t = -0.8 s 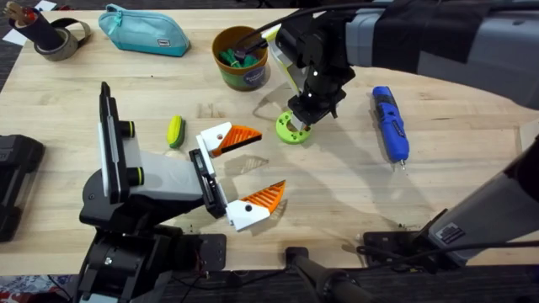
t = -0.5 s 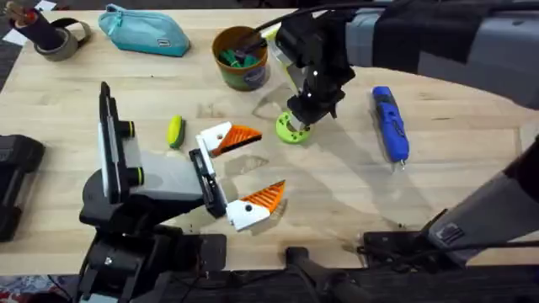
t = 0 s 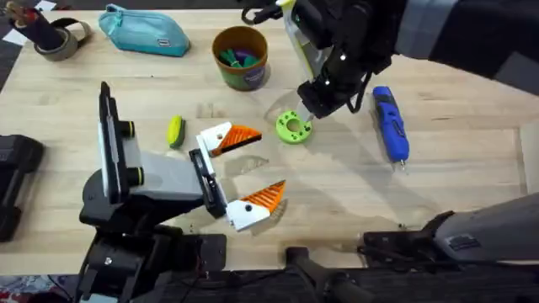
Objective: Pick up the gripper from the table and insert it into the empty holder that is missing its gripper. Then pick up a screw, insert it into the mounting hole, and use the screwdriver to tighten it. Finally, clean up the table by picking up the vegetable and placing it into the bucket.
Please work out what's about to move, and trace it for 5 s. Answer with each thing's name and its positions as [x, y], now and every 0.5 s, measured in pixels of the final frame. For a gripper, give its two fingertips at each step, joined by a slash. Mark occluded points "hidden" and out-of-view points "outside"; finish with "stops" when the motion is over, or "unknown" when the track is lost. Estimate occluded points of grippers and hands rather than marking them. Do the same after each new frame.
right gripper: [298, 115]/[306, 122] [295, 128]/[301, 136] [289, 130]/[295, 139] [284, 132]/[290, 142] [289, 139]/[294, 149] [287, 138]/[292, 148] [287, 133]/[293, 143] [288, 131]/[294, 140] [290, 129]/[296, 138] stops

